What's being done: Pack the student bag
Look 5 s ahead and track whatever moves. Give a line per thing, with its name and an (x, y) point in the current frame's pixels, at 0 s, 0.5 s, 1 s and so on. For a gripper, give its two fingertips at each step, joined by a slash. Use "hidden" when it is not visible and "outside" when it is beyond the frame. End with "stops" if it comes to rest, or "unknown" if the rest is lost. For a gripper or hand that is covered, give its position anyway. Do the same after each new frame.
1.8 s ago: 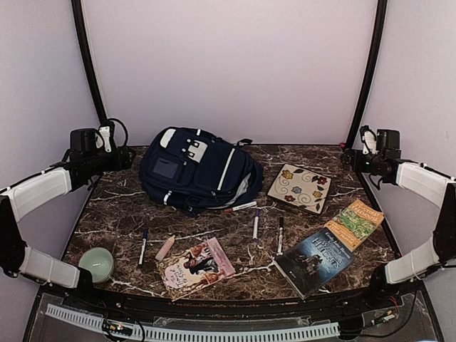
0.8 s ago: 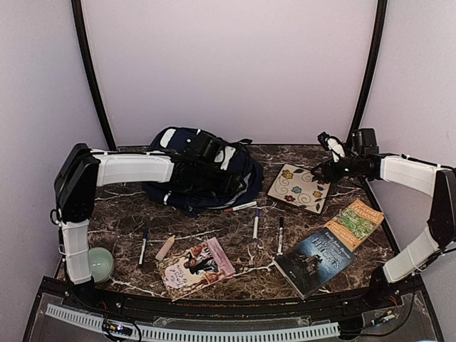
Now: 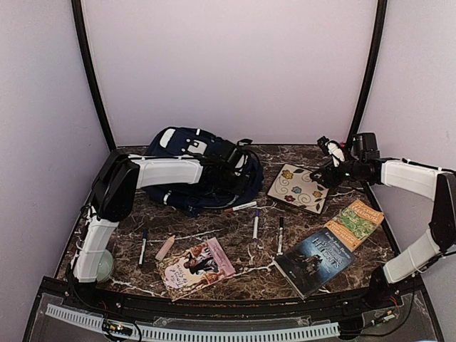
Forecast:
navy backpack: (200, 171) (191, 172) (186, 177) (185, 179) (185, 179) (186, 178) (199, 181) (206, 188) stops
pink paperback book: (195, 268) (195, 268) (195, 268) (195, 268) (195, 268) (195, 268) (195, 268) (188, 276) (183, 281) stops
red-capped white marker: (241, 207) (241, 209) (241, 211) (242, 211) (242, 211) (242, 211) (251, 218) (260, 229) (264, 234) stops
purple-capped white marker: (256, 225) (256, 225) (256, 225) (256, 225) (256, 225) (256, 225) (257, 227) (263, 233) (266, 237) stops
robot's left gripper: (240, 186)/(240, 186) (218, 194)/(219, 195) (192, 207)/(195, 210) (170, 175)/(190, 182) (196, 200)/(213, 206) (209, 203)/(218, 207) (228, 202)/(230, 203) (230, 224)/(232, 226) (215, 214)/(227, 231) (171, 221)/(192, 231) (144, 261)/(165, 266)
robot's right gripper: (310, 176)/(319, 169) (310, 177)/(318, 170) (308, 178)/(316, 171) (293, 186)/(299, 174) (301, 225)/(304, 208) (297, 227)/(300, 212) (298, 227)/(302, 212) (298, 228)/(302, 213) (297, 228)/(300, 213) (273, 234)/(273, 217) (218, 264)/(215, 248)

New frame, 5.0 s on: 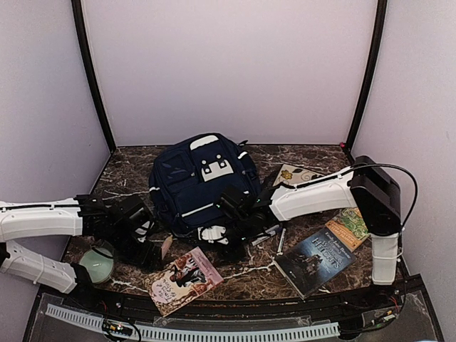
pink paperback book: (183, 281) (183, 281) (195, 280) (208, 279) (211, 277) (210, 275) (212, 276) (214, 279) (214, 282) stops
robot's left gripper: (142, 265)/(163, 269) (134, 286)/(155, 286) (151, 286)/(169, 284) (179, 264)/(196, 264) (172, 261)/(189, 262) (169, 273)/(183, 272) (176, 273)/(186, 272) (180, 273)/(188, 272) (180, 272)/(188, 272) (162, 273)/(177, 273) (165, 300)/(181, 295)
robot's right gripper: (215, 266)/(213, 251) (214, 276)/(213, 261) (227, 285)/(224, 272) (253, 299)/(247, 286) (244, 275)/(241, 264) (234, 262)/(233, 252) (233, 268)/(233, 260) (229, 266)/(230, 261) (230, 265)/(230, 265) (235, 262)/(235, 260) (235, 267)/(236, 261)

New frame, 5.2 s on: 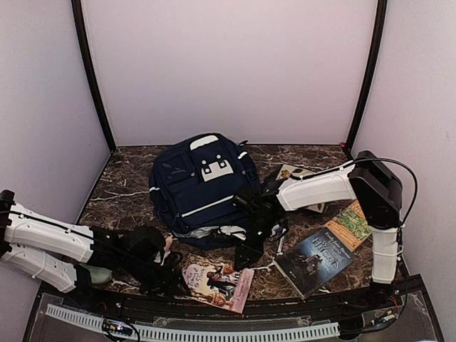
pink paperback book: (214, 284) (216, 281) (217, 277) (219, 276) (218, 276) (215, 275) (215, 257) (220, 217) (228, 211) (234, 205) (233, 210)
robot's left gripper: (173, 300)/(190, 294) (189, 288)/(206, 282) (186, 281)/(203, 276) (189, 284)/(205, 278) (189, 284)/(205, 278) (186, 284)/(202, 278) (172, 272)/(189, 268) (182, 228)/(201, 230) (209, 225)/(223, 227) (219, 218)/(224, 219) (229, 223)/(234, 223)
robot's right gripper: (236, 270)/(238, 264) (238, 280)/(238, 274) (235, 279)/(236, 275) (224, 272)/(232, 267) (226, 268)/(230, 263) (225, 271)/(227, 270) (224, 263)/(225, 263) (241, 215)/(241, 215) (245, 210)/(245, 210) (250, 207)/(250, 207) (251, 212)/(251, 212)

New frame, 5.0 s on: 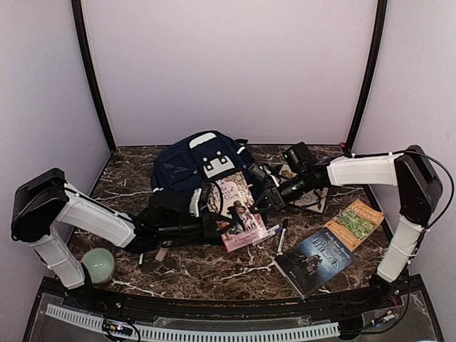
pink paperback book: (233, 211) (227, 186) (230, 181) (227, 180) (228, 181) (231, 182) (240, 177) (248, 171) (260, 164) (294, 144) (298, 146)
robot's left gripper: (229, 223)/(234, 223) (223, 198)/(223, 198) (224, 195)/(225, 195) (219, 191)/(220, 191) (219, 190)/(220, 190) (223, 196)/(224, 196) (223, 197)/(223, 197) (221, 197)/(222, 197) (207, 195)/(218, 197) (231, 216)/(241, 228) (226, 216)/(233, 225)
robot's right gripper: (251, 211)/(251, 211) (257, 199)/(260, 195) (256, 198)/(251, 197) (256, 208)/(251, 209) (253, 205)/(251, 206) (249, 202)/(247, 204) (247, 205)/(245, 206) (246, 206)/(246, 206) (275, 179)/(275, 179) (304, 163)/(305, 163) (306, 167)/(306, 167)

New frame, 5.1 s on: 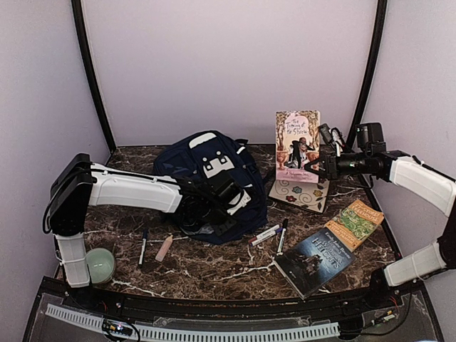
navy backpack: (210, 187) (210, 187) (210, 187) (211, 181) (212, 178) (213, 177) (214, 179) (215, 186) (216, 190) stops
pink paperback book: (298, 146) (298, 146) (298, 146) (296, 144) (280, 148) (270, 174) (256, 193) (234, 197) (223, 198) stops
robot's left gripper: (226, 215)/(233, 225) (219, 209)/(227, 222) (217, 215)/(224, 228) (220, 202)/(221, 203) (217, 156)/(218, 157) (214, 148)/(215, 149) (211, 142)/(213, 144) (205, 157)/(207, 158) (206, 164)/(207, 165) (201, 169)/(203, 170) (199, 167)/(201, 169)
robot's right gripper: (306, 167)/(306, 167) (306, 167)/(306, 167) (306, 167)/(306, 167) (306, 167)/(306, 167) (285, 168)/(285, 168) (285, 197)/(285, 197) (265, 207)/(265, 208) (239, 210)/(240, 211) (227, 203)/(228, 204) (229, 196)/(237, 205) (248, 203)/(258, 205)

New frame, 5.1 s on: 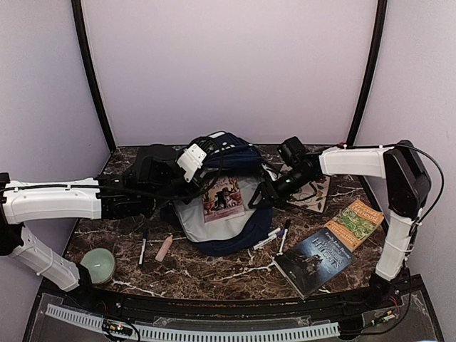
pink paperback book: (222, 195) (221, 197) (221, 197) (221, 194) (220, 187) (219, 183) (219, 184) hidden hidden hidden hidden
dark blue Wuthering Heights book: (314, 262) (314, 262) (314, 262) (314, 262) (314, 262) (314, 262) (314, 262) (314, 262) (313, 262) (306, 256) (288, 241)
robot's left gripper: (200, 167)/(201, 169) (200, 170)/(202, 171) (204, 168)/(205, 170) (204, 170)/(205, 171) (204, 171)/(206, 172) (205, 173)/(207, 174) (199, 192)/(200, 193) (184, 194)/(196, 207) (218, 175)/(232, 189) (253, 216)/(265, 226) (257, 229)/(269, 237)
robot's right gripper: (249, 207)/(258, 207) (255, 232)/(257, 228) (238, 226)/(239, 217) (233, 226)/(233, 215) (228, 212)/(228, 203) (231, 222)/(232, 208) (266, 253)/(265, 235) (318, 263)/(317, 242) (339, 272)/(334, 248) (334, 257)/(331, 233) (315, 236)/(316, 213)

